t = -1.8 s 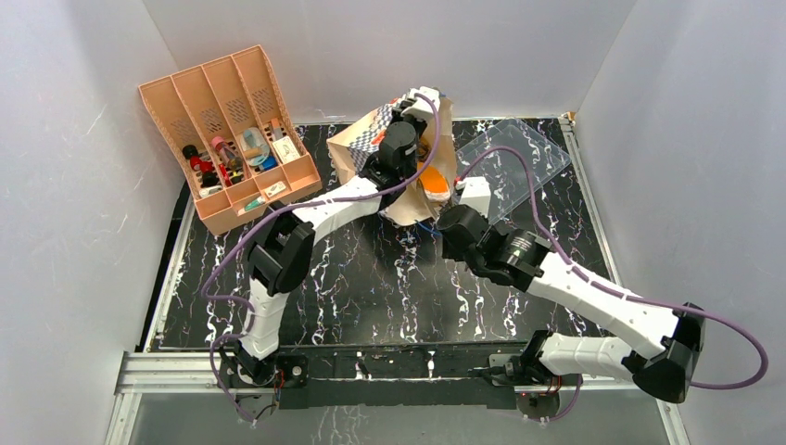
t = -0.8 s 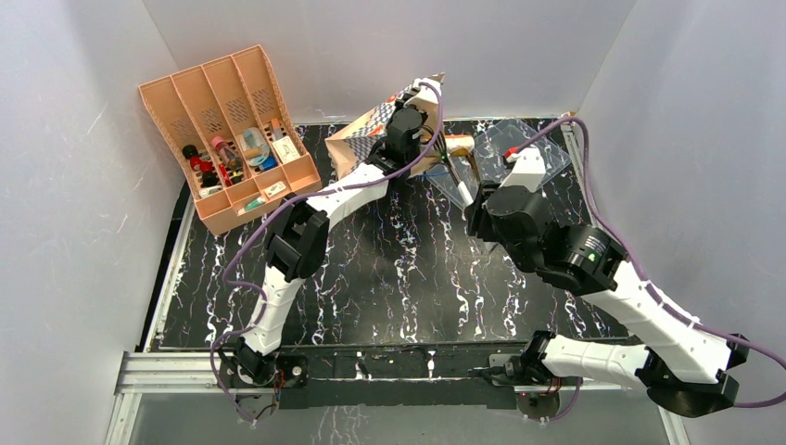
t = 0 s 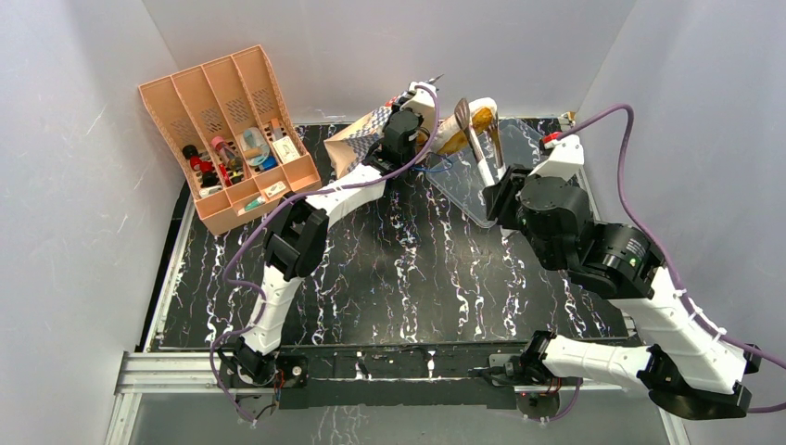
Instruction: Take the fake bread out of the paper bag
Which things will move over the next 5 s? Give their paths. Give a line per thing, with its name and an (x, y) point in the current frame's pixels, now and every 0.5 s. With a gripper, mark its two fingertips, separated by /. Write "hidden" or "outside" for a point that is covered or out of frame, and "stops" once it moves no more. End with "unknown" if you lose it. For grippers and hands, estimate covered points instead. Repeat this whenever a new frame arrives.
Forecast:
checkered paper bag: (382, 135) (382, 136) (385, 152) (386, 163) (386, 165) (385, 170) (383, 174) (383, 177) (387, 180) (390, 183) (393, 187)
long orange bread loaf: (467, 127) (477, 123) (477, 148) (495, 172) (500, 172) stops
yellow bread slice: hidden hidden hidden (407, 149) (407, 150) (406, 153) (404, 155) (407, 158) (409, 162) (412, 165) (415, 169)
round orange bread: hidden hidden hidden (383, 179) (382, 181) (380, 185) (381, 187) (382, 188) (382, 192) (386, 195) (389, 199)
metal tongs: (486, 161) (497, 152) (491, 160) (490, 163) (496, 162) (483, 170) (441, 204) (425, 220) (408, 221) (407, 216) (407, 212)
robot's left gripper: (396, 107)/(396, 107) (394, 111)/(394, 111) (386, 113)/(386, 113) (376, 113)/(376, 113) (377, 118)/(377, 118) (375, 129)/(375, 129) (380, 133)/(380, 133) (387, 134)/(387, 134) (390, 141)/(390, 141) (390, 147)/(390, 147) (400, 156)/(400, 156)
robot's right gripper: (487, 199)/(500, 199) (494, 193)/(507, 194) (494, 196)/(507, 197) (477, 202)/(489, 203) (483, 193)/(494, 195) (488, 199)/(498, 201) (466, 208)/(478, 208) (444, 254)/(456, 252) (426, 258)/(438, 256) (420, 252)/(430, 250) (410, 245)/(419, 242)

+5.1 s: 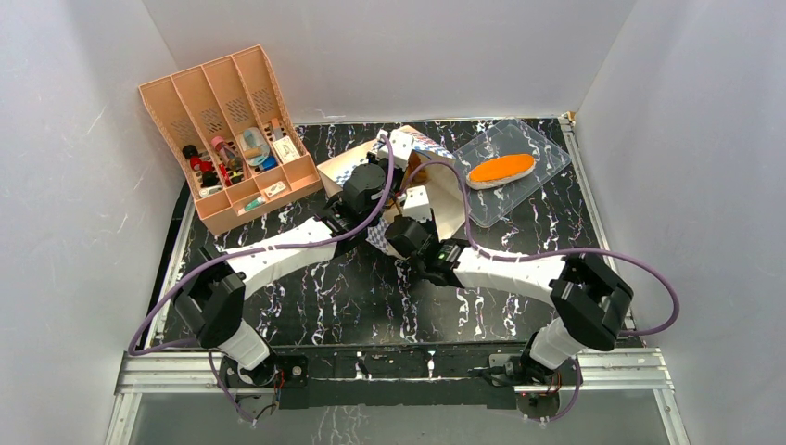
checkered paper bag: (393, 187) (394, 187) (397, 188) (399, 187) (402, 178) (397, 165) (381, 155) (376, 155) (379, 160) stops
orange ring bagel: hidden hidden hidden hidden hidden (414, 174) (431, 166) (472, 138) (507, 128) (510, 125) (505, 120)
yellow bread slice: (415, 170) (415, 170) (419, 169) (422, 168) hidden hidden (397, 165) (395, 165) (389, 162) stops
round orange bread: (389, 199) (389, 199) hidden hidden hidden hidden (386, 178) (386, 177) hidden hidden hidden
metal tongs: (407, 211) (405, 211) (410, 208) (415, 205) (417, 215) (424, 226) (448, 220) (474, 195) (496, 167) (501, 153) (500, 148)
robot's left gripper: (399, 156)/(399, 156) (394, 154)/(394, 154) (400, 158)/(400, 158) (405, 157)/(405, 157) (407, 150)/(407, 150) (381, 134)/(381, 134) (365, 127)/(365, 127) (367, 137)/(367, 137) (359, 146)/(359, 146) (361, 154)/(361, 154) (362, 155)/(362, 155)
robot's right gripper: (412, 239)/(422, 236) (411, 236)/(425, 232) (420, 233)/(422, 232) (428, 237)/(433, 236) (426, 245)/(432, 243) (436, 259)/(442, 257) (460, 248)/(467, 247) (468, 228)/(476, 228) (494, 184)/(500, 185) (492, 170)/(497, 171) (492, 169)/(496, 172)

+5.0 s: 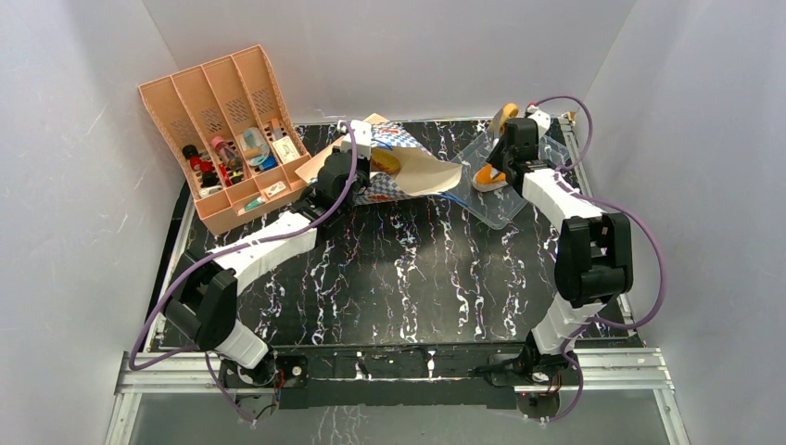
checkered paper bag: (377, 162) (377, 162) (378, 164) (378, 165) (378, 165) (379, 167) (381, 168) (379, 167) (380, 169) (385, 176) (387, 187)
orange ring bagel: (505, 119) (507, 131) (506, 135) (506, 140) (505, 147) stops
yellow bread slice: (383, 161) (383, 161) (384, 163) (384, 165) (386, 166) (388, 172) (394, 173) hidden hidden hidden hidden
metal tongs: (500, 148) (494, 162) (499, 165) (504, 167) (511, 168) (491, 172) (470, 198) (464, 225) (455, 238) (432, 242) (420, 238)
robot's left gripper: (362, 154)/(362, 154) (363, 155)/(363, 155) (367, 158)/(367, 158) (368, 159)/(368, 159) (368, 161)/(368, 161) (374, 168)/(374, 168) (385, 161)/(385, 161) (392, 157)/(392, 157) (401, 161)/(401, 161) (402, 178)/(402, 178) (395, 174)/(395, 174)
robot's right gripper: (492, 160)/(497, 163) (488, 180)/(493, 183) (494, 176)/(500, 181) (498, 181)/(505, 187) (503, 181)/(509, 187) (479, 195)/(486, 199) (471, 235)/(477, 237) (466, 260)/(472, 262) (456, 262)/(462, 264) (421, 271)/(428, 271) (419, 260)/(426, 260)

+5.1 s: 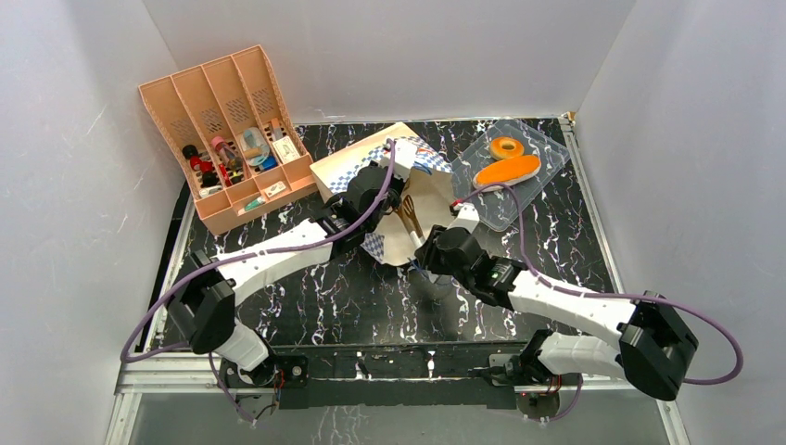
checkered paper bag: (387, 188) (387, 190) (390, 191) (392, 192) (392, 192) (392, 192) (392, 192) (390, 183) (388, 174) stops
yellow bread slice: hidden hidden hidden hidden hidden hidden hidden hidden (430, 177) (434, 165) (443, 123)
metal tongs: (419, 237) (417, 233) (412, 230) (409, 223) (404, 220) (400, 216) (396, 212) (416, 214) (439, 217) (450, 205) (456, 176)
robot's left gripper: (397, 174)/(397, 174) (397, 177)/(397, 177) (402, 172)/(402, 172) (403, 172)/(403, 172) (404, 172)/(404, 172) (404, 171)/(404, 171) (403, 166)/(403, 166) (412, 161)/(412, 161) (407, 156)/(407, 156) (375, 142)/(375, 142) (381, 145)/(381, 145)
robot's right gripper: (419, 260)/(426, 260) (418, 256)/(425, 256) (415, 254)/(422, 253) (411, 246)/(418, 244) (410, 244)/(417, 242) (403, 238)/(412, 235) (410, 233)/(413, 232) (422, 239)/(426, 238) (432, 246)/(437, 245) (452, 249)/(457, 249) (448, 226)/(454, 226)

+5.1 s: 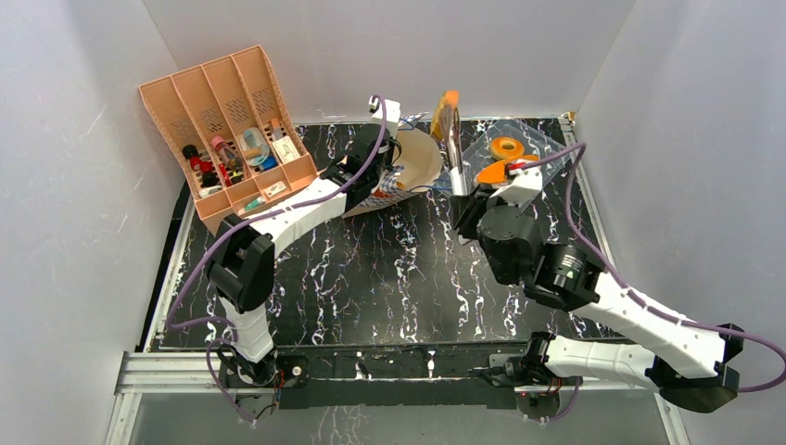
yellow bread slice: (445, 116) (478, 93) (537, 105) (555, 137) (554, 153) (551, 154) (545, 150) stops
metal tongs: (457, 171) (478, 147) (524, 145) (540, 158) (540, 162) (538, 160) (531, 158) (528, 156) (520, 154) (489, 161) (462, 183)
robot's left gripper: (382, 145)/(382, 145) (376, 143)/(376, 143) (363, 143)/(363, 143) (358, 147)/(358, 147) (358, 147)/(358, 147) (358, 147)/(358, 147) (357, 147)/(357, 147) (357, 148)/(357, 148) (359, 149)/(359, 149) (366, 148)/(366, 148) (386, 147)/(386, 147)
robot's right gripper: (454, 205)/(459, 205) (464, 184)/(469, 185) (511, 168)/(516, 169) (532, 187)/(536, 188) (523, 187)/(528, 189) (519, 183)/(523, 184) (511, 180)/(520, 183) (512, 179)/(521, 182) (509, 172)/(517, 175) (477, 199)/(486, 200) (456, 229)/(465, 228)

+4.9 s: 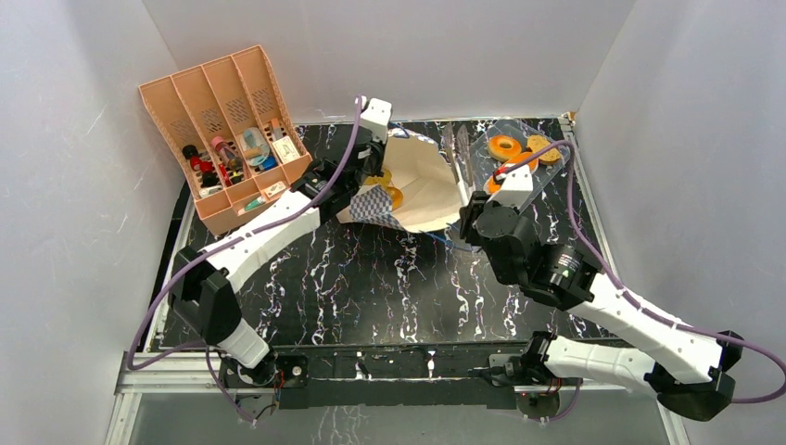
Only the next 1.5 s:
metal tongs: (463, 181) (454, 200) (431, 220) (414, 221)
robot's left gripper: (379, 148)/(379, 148) (390, 145)/(390, 145) stops
robot's right gripper: (463, 216)/(472, 215) (459, 237)/(467, 235) (439, 253)/(446, 250) (418, 254)/(425, 251)

